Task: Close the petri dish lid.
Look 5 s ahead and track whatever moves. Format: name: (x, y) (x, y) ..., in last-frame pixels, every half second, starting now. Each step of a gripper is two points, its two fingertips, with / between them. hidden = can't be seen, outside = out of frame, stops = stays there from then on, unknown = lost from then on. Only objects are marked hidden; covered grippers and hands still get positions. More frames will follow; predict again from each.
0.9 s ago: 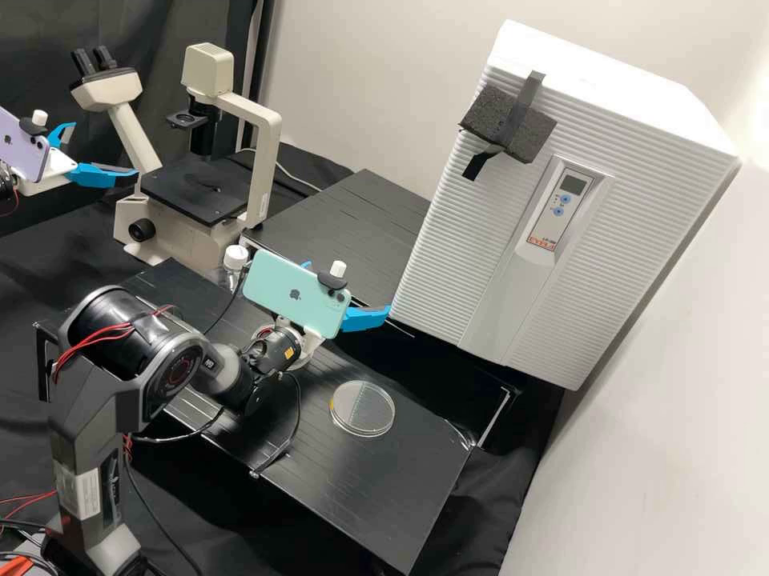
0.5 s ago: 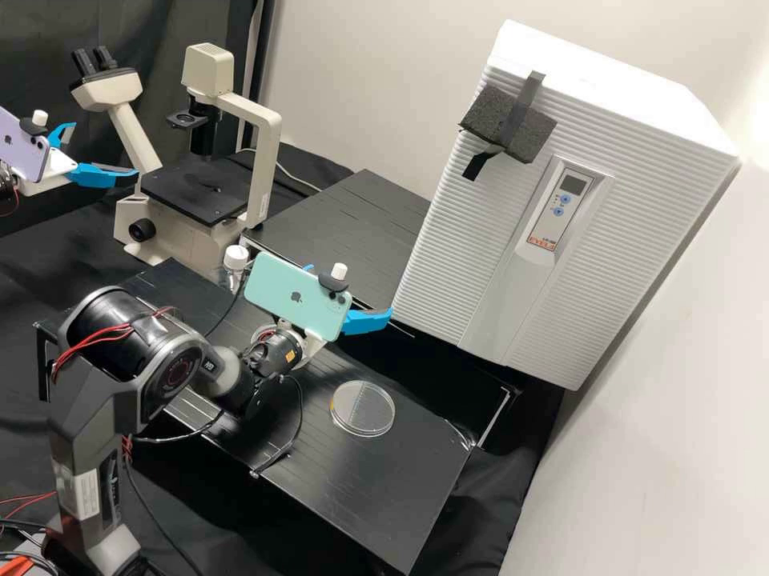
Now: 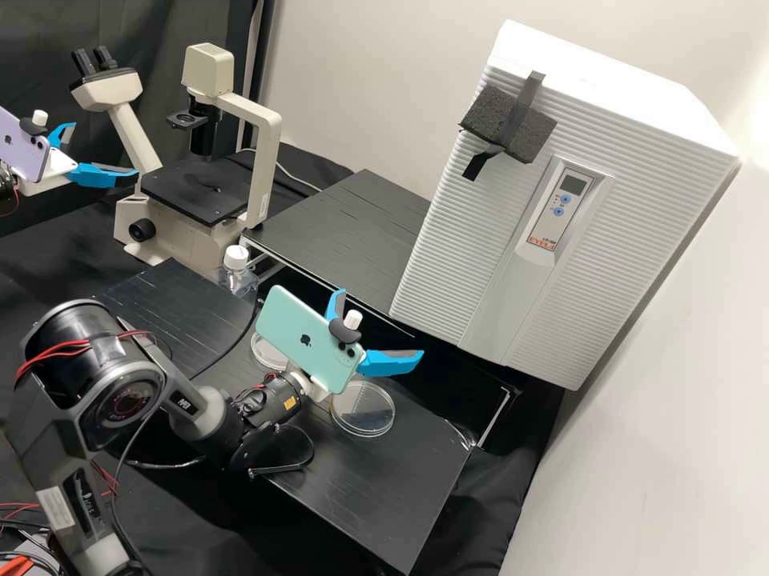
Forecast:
clear petri dish lid: (363, 407) (363, 407) (363, 407) (363, 407) (363, 407) (363, 407) (363, 407) (363, 407) (363, 407) (358, 399) (342, 366)
robot's right gripper: (416, 360)/(343, 299) (421, 406)/(352, 339) (416, 420)/(347, 353) (413, 426)/(342, 360) (410, 425)/(339, 359) (412, 426)/(341, 360) (411, 433)/(342, 362) (407, 438)/(337, 369) (404, 429)/(344, 371) (401, 425)/(340, 369) (399, 418)/(339, 357)

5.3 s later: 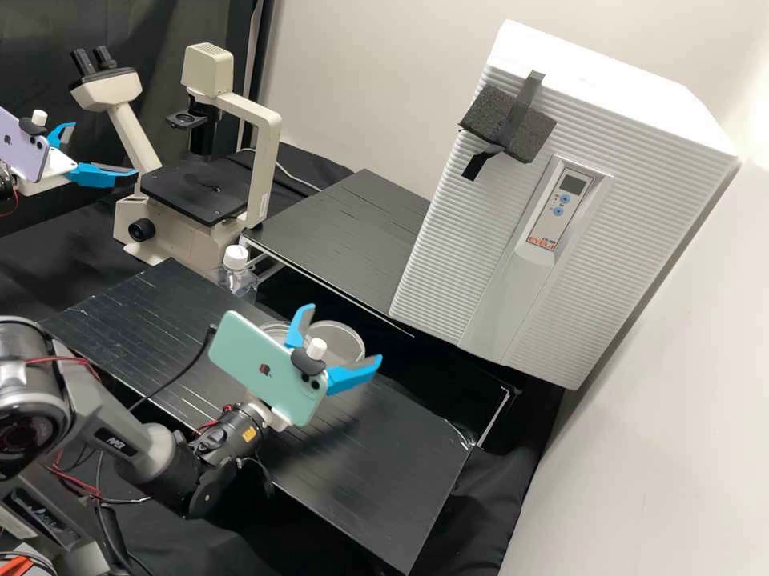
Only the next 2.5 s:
clear petri dish lid: (332, 347) (279, 316) (271, 328) (276, 337) (282, 343) (286, 346)
robot's right gripper: (373, 365)/(304, 313) (323, 320)/(243, 290) (317, 327)/(240, 304) (320, 333)/(244, 310) (328, 342)/(255, 317) (337, 350)/(251, 320)

